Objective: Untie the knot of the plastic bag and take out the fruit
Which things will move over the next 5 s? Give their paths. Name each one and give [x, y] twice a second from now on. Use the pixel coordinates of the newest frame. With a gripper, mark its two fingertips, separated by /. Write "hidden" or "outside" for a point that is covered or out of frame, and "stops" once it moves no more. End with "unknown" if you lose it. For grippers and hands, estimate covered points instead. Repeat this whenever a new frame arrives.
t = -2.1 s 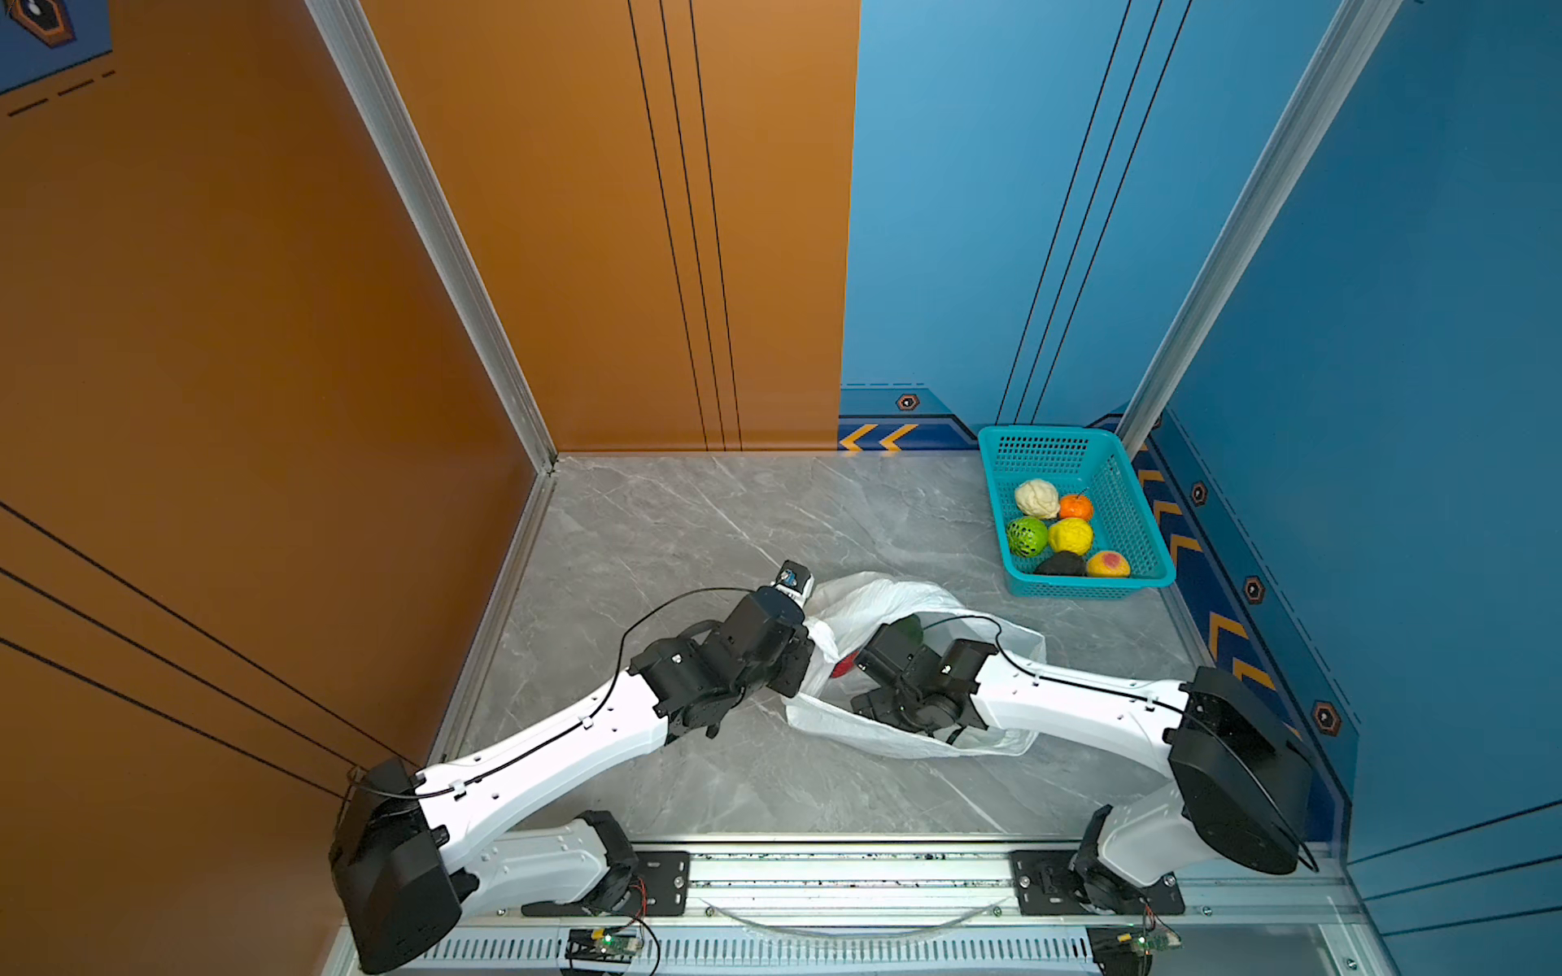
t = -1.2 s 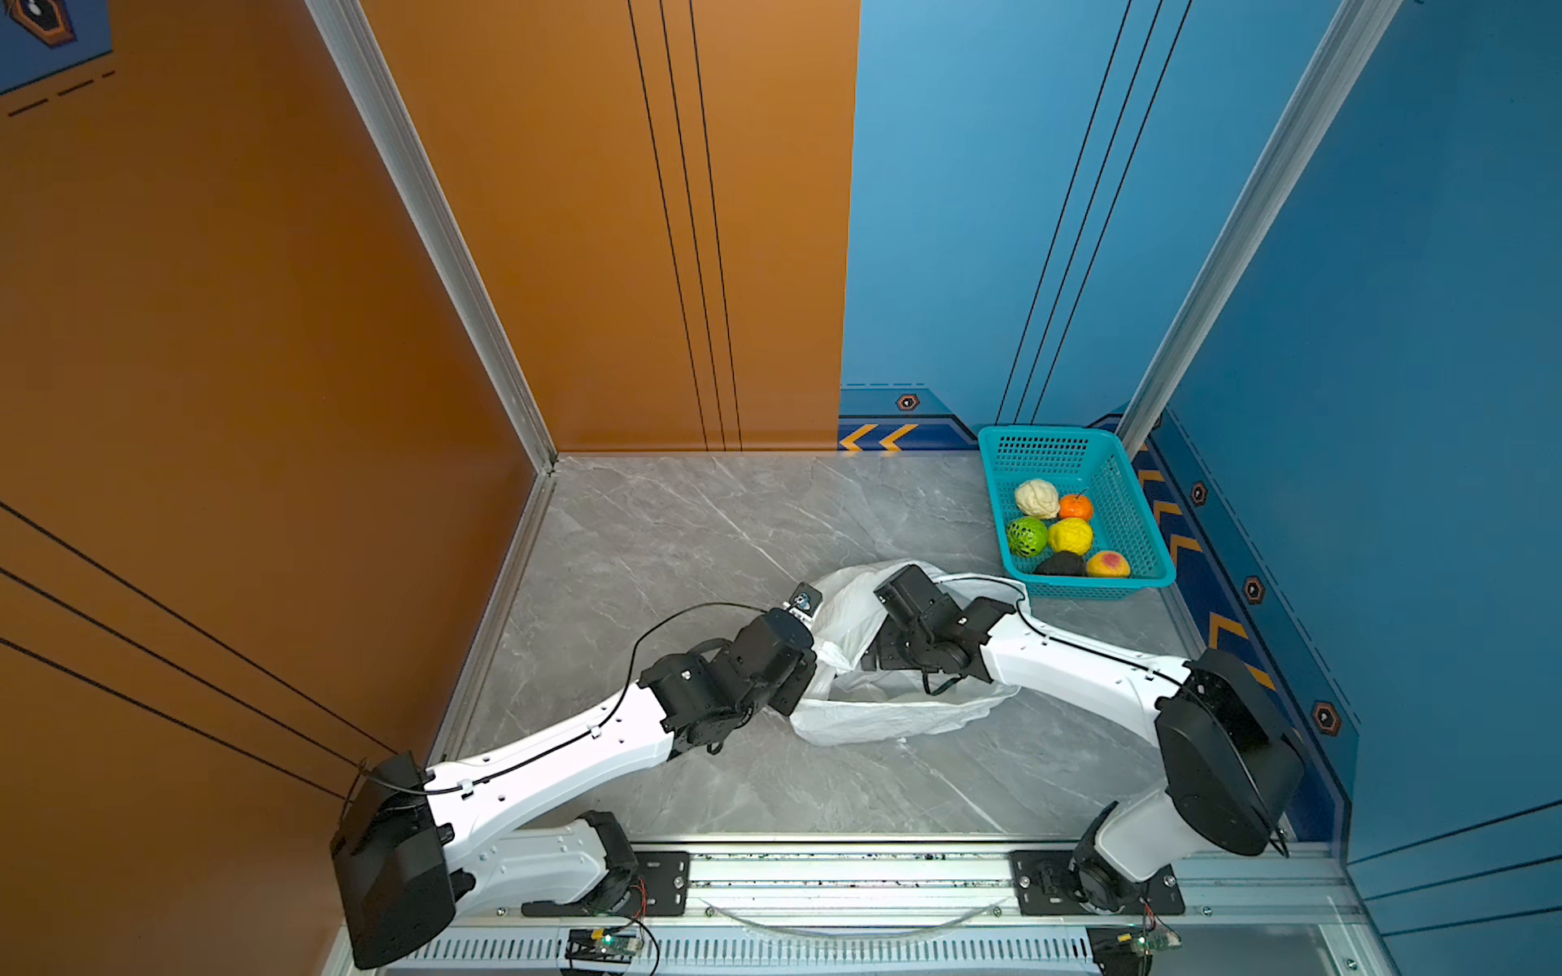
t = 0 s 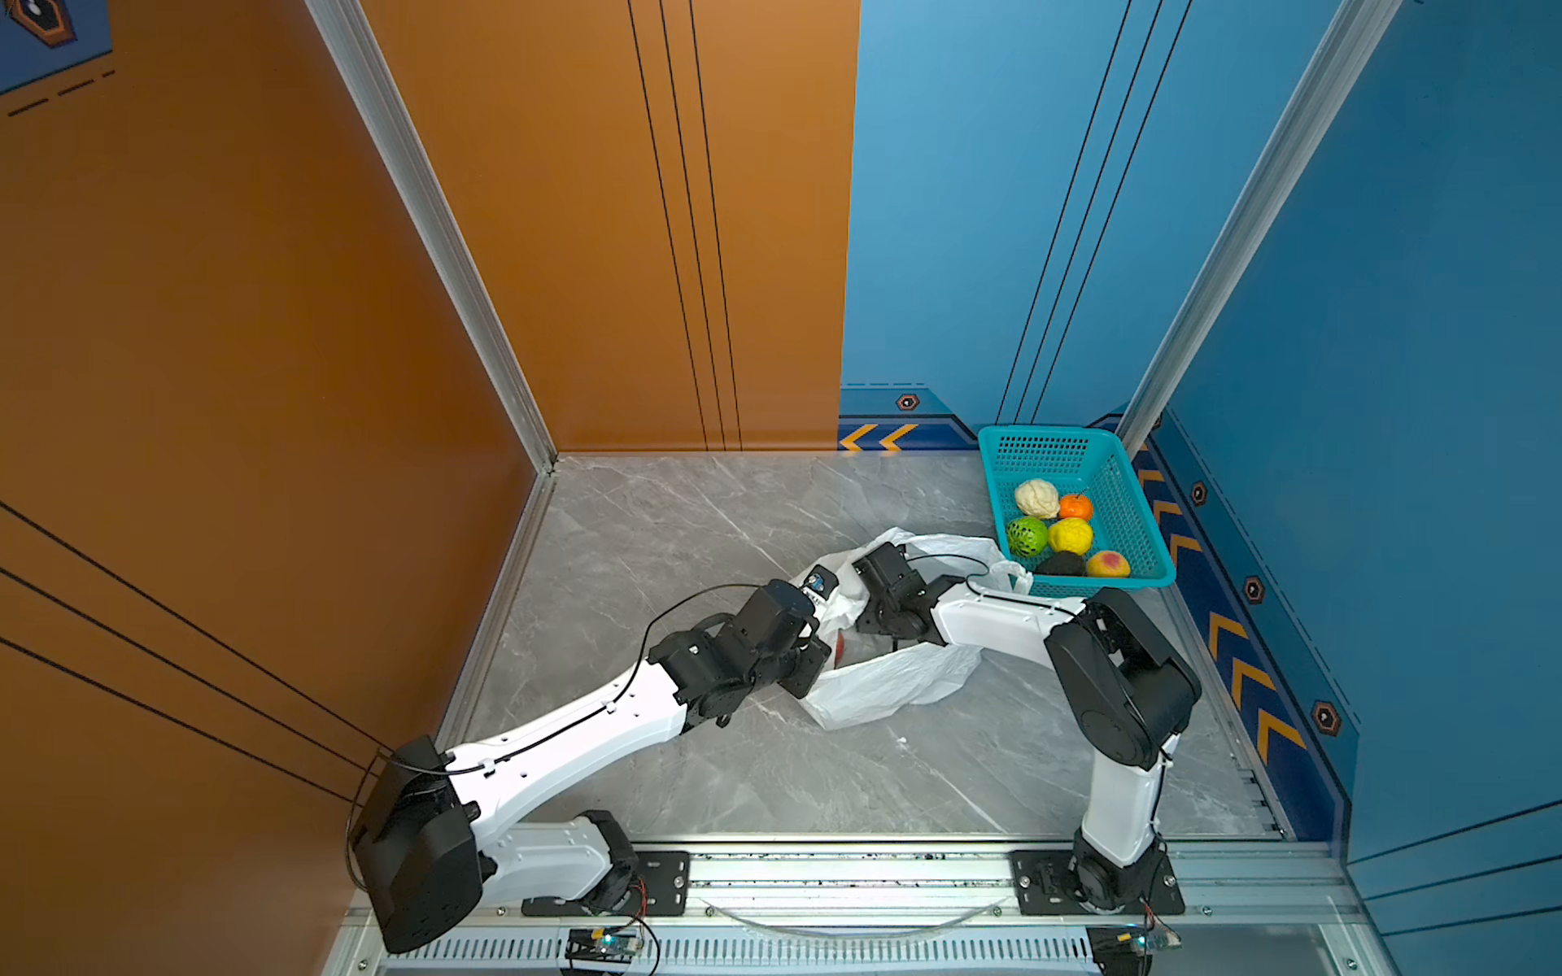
dark green fruit: hidden hidden hidden [914, 580] [982, 543] [1050, 505] hidden hidden hidden [1035, 510] [1035, 510]
red fruit: [840, 644] [842, 633] [845, 622] [847, 612] stops
robot's left gripper: [815, 641]/[815, 641] [809, 613]/[809, 613] [797, 593]/[797, 593] [799, 575]/[799, 575] [810, 579]/[810, 579] [811, 584]/[811, 584] [816, 591]/[816, 591] [816, 587]/[816, 587] [807, 578]/[807, 578] [808, 575]/[808, 575] [811, 589]/[811, 589]
robot's right gripper: [862, 610]/[894, 612] [861, 595]/[893, 601] [852, 641]/[885, 641] [898, 592]/[934, 597] [1013, 524]/[1044, 542] [1042, 499]/[1069, 517] [1043, 489]/[1088, 518] [991, 471]/[1049, 494] [878, 555]/[943, 562] [850, 644]/[910, 647] [843, 607]/[894, 630]

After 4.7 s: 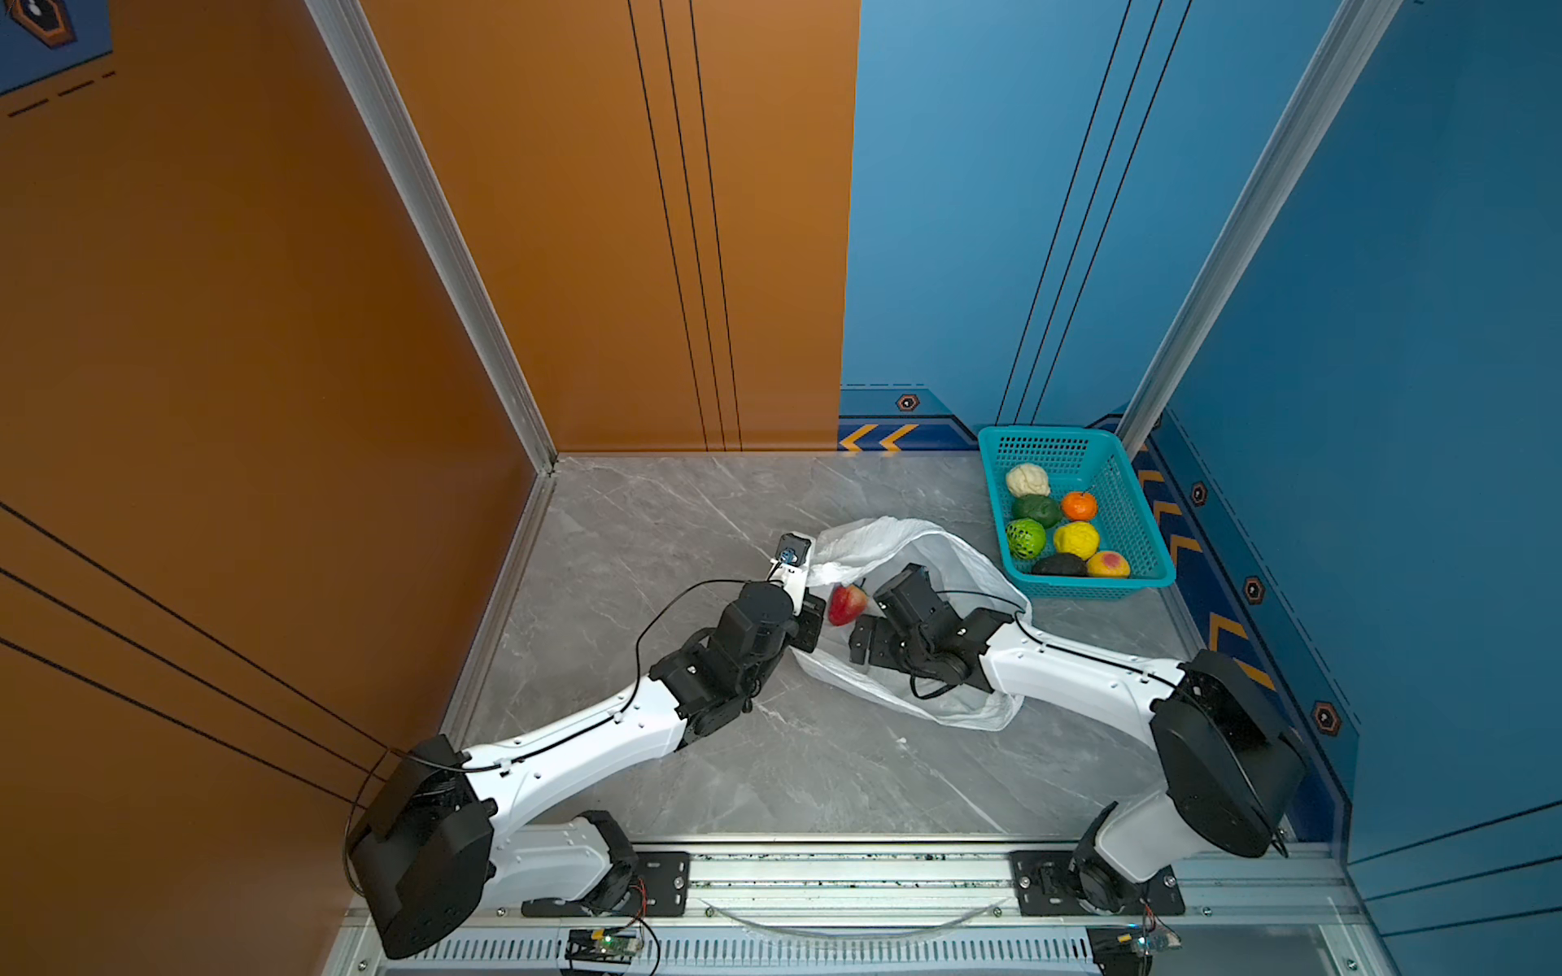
white plastic bag: [913, 620] [910, 608] [894, 610] [876, 612] [899, 639] [883, 622] [862, 601] [877, 613] [888, 619] stops
red fruit: [847, 603] [838, 610] [827, 614] [815, 617] hidden [830, 649] hidden hidden hidden hidden [835, 617]
robot's left gripper: [810, 576]/[810, 576] [812, 588]/[812, 588] [807, 594]/[807, 594] [758, 623]/[758, 623] [770, 650]/[770, 650] [774, 641]/[774, 641] [764, 640]/[764, 640] [744, 625]/[803, 654] [750, 595]/[806, 622] [801, 594]/[832, 610] [783, 591]/[783, 591]
robot's right gripper: [852, 641]/[908, 653] [837, 584]/[887, 610] [821, 569]/[870, 595] [871, 613]/[928, 632] [881, 656]/[944, 663] [815, 620]/[873, 625] [803, 611]/[859, 618] [836, 640]/[895, 639] [846, 657]/[905, 652] [847, 660]/[906, 656] [874, 668]/[935, 668]

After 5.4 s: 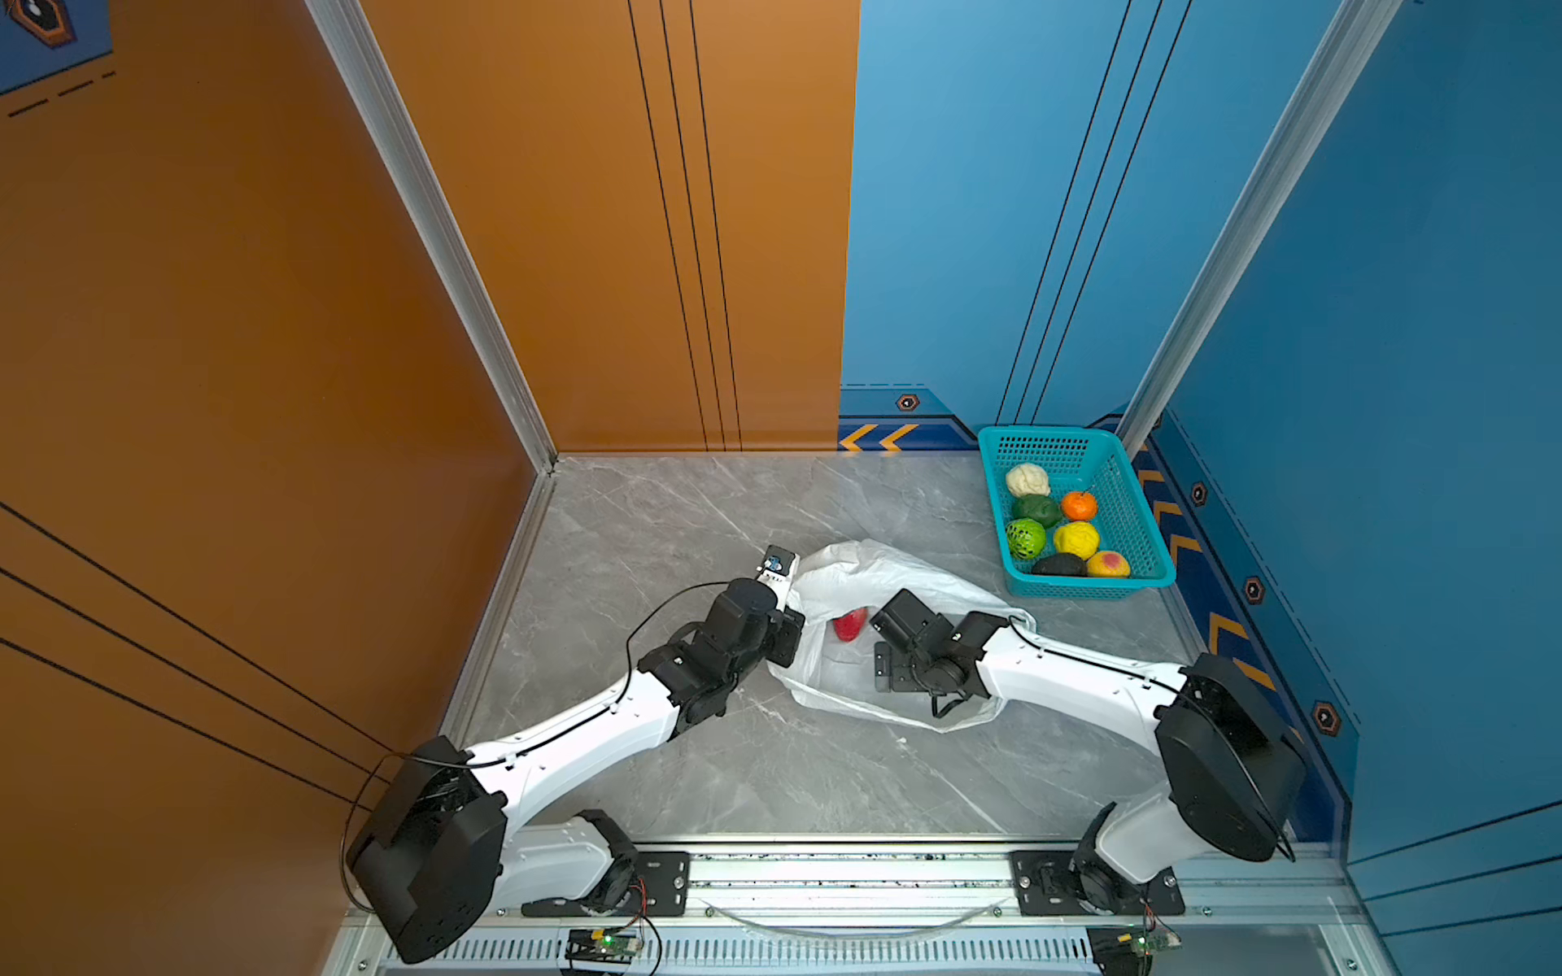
white plastic bag: [896, 634] [903, 620] [852, 578] [891, 617] [871, 588] [872, 582] [873, 577] [874, 571] [871, 574] stops
red fruit: [849, 622] hidden hidden [849, 630] hidden hidden hidden [849, 600] [913, 573] [976, 547] [1040, 520]
robot's left gripper: [791, 603]/[791, 603] [803, 603]/[803, 603] [786, 613]/[786, 613] [788, 623]/[788, 623] [807, 632]/[807, 632] [795, 628]/[795, 628] [785, 615]/[785, 615] [781, 601]/[781, 601] stops
robot's right gripper: [886, 668]/[949, 669] [842, 612]/[900, 623] [795, 590]/[848, 602] [855, 634]/[914, 644] [801, 582]/[844, 588] [812, 586]/[842, 591] [814, 589]/[846, 594] [839, 581]/[872, 588] [926, 503]/[955, 520] [1024, 466]/[1051, 486] [1030, 497]/[1071, 521]

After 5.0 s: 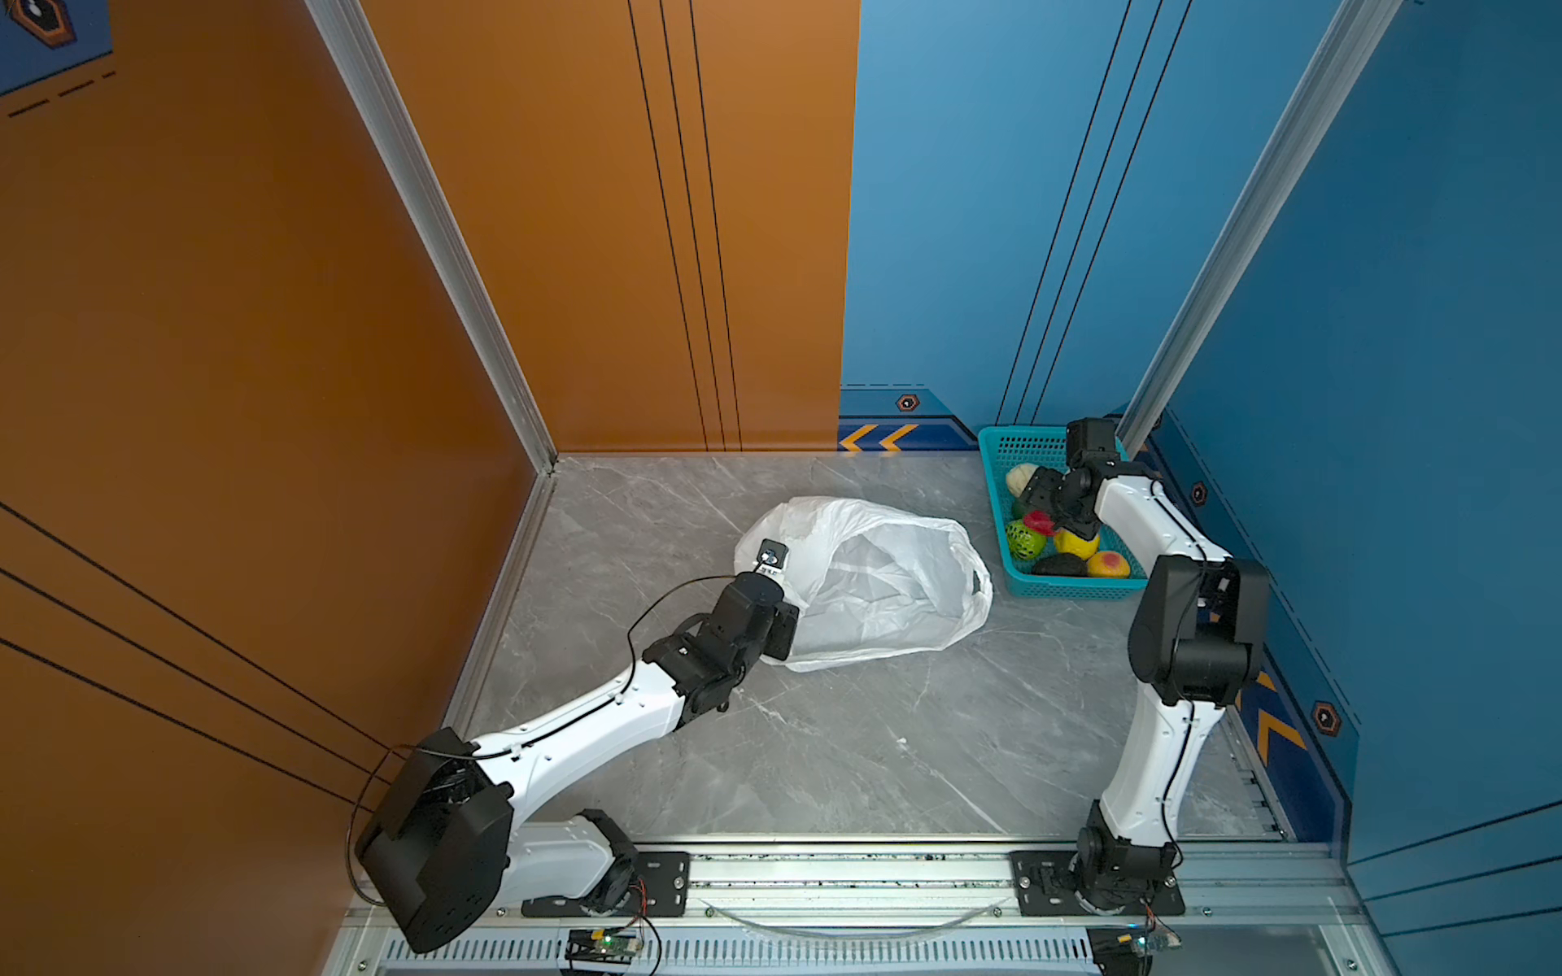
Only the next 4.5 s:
white plastic bag: [864, 581] [864, 577] [866, 560] [877, 528] stops
robot's left gripper: [780, 600]/[780, 600] [778, 594]/[778, 594] [775, 547]/[775, 547] [779, 513]/[800, 518] [765, 539]/[821, 557] [694, 576]/[755, 592] [631, 576]/[691, 579] [625, 570]/[685, 573] [615, 589]/[674, 590] [615, 588]/[674, 586]
robot's right gripper: [1030, 497]/[1071, 521] [1027, 484]/[1082, 511] [1002, 528]/[1062, 555] [997, 567]/[1059, 597] [999, 577]/[1061, 604] [1018, 584]/[1082, 605] [1033, 585]/[1097, 599] [1019, 579]/[1079, 588] stops

